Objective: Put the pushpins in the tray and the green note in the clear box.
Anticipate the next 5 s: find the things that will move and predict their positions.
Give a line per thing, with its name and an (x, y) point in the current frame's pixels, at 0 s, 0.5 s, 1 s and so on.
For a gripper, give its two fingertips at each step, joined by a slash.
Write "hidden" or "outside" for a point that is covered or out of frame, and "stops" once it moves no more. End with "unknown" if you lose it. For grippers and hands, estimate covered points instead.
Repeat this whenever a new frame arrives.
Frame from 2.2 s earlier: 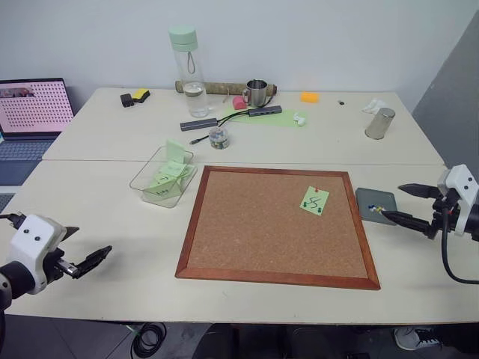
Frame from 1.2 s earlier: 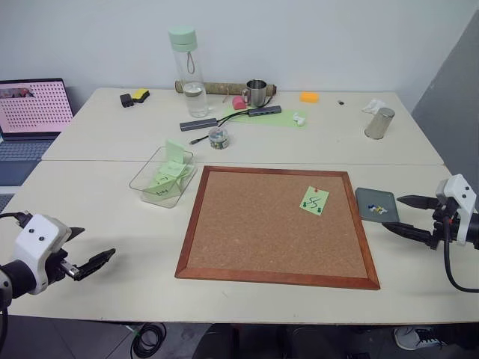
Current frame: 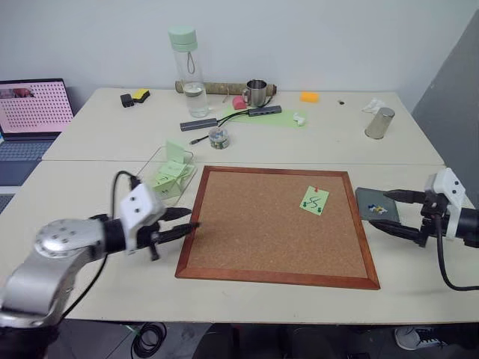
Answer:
red pushpin: (317, 190) (317, 190) (317, 190) (317, 190) (316, 189) (316, 182) (338, 179) (368, 191) (365, 195) hidden hidden
left gripper: (192, 211)/(200, 224) (248, 222)/(251, 227) (262, 226)/(264, 228) (262, 226)/(264, 228) stops
right gripper: (383, 194)/(369, 221) (344, 180)/(329, 204) (326, 179)/(314, 195) (319, 184)/(313, 192) (315, 187)/(313, 189) (315, 180)/(315, 182) (337, 177)/(336, 179) (373, 188)/(368, 192) (358, 192)/(347, 203) (324, 197)/(315, 212) (317, 202)/(313, 210)

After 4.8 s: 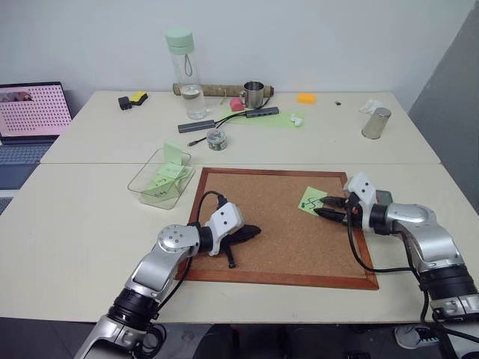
green pushpin: (318, 210) (317, 209) (319, 197) (350, 198) (370, 203) hidden hidden (371, 202) hidden hidden hidden
green pushpin: (303, 205) (303, 205) (303, 205) (303, 205) (303, 205) (303, 205) (303, 205) (302, 205) (301, 198) (292, 202) (284, 205)
green paper note: (313, 201) (313, 201) (313, 201) (313, 201) (313, 201) (313, 201) (313, 201) (311, 201) (311, 195) (301, 191) (291, 187)
left gripper: (260, 228)/(261, 230) (259, 228)/(260, 230) (259, 228)/(260, 230) (259, 228)/(260, 230) (259, 228)/(260, 230) (259, 228)/(260, 230) (259, 228)/(260, 230) (258, 228)/(260, 230) (258, 228)/(260, 230) (262, 209)/(269, 215) (266, 189)/(279, 199)
right gripper: (319, 200)/(313, 210) (315, 206)/(314, 209) (318, 195)/(317, 197) (354, 193)/(348, 197) (373, 190)/(360, 197) (317, 188)/(307, 206) (308, 193)/(297, 209) (301, 201)/(298, 206) (299, 196)/(298, 198) (291, 201)/(290, 201) (282, 206)/(282, 204)

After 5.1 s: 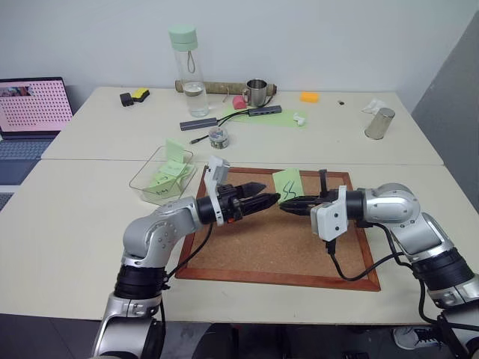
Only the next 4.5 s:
green pushpin: (282, 206) (276, 211) (273, 212) (289, 201) (331, 191) (372, 205) hidden (380, 209) stops
green paper note: (289, 186) (282, 190) (279, 191) (274, 194) (268, 200) (267, 202) (246, 195) (172, 162) (151, 150) (159, 174)
left gripper: (266, 185)/(281, 196) (282, 187)/(288, 189) (283, 190)/(285, 191) (277, 192)/(279, 194) (272, 197)/(274, 200) (271, 199)/(273, 201) (251, 193)/(252, 195) (178, 161)/(180, 163) (152, 141)/(158, 145) (148, 136)/(172, 146)
right gripper: (280, 207)/(280, 204) (274, 213)/(274, 210) (271, 214)/(271, 211) (287, 202)/(287, 201) (330, 188)/(329, 192) (373, 200)/(370, 207) (372, 181)/(352, 191) (321, 136)/(311, 176) (300, 150)/(295, 190) (302, 156)/(297, 195)

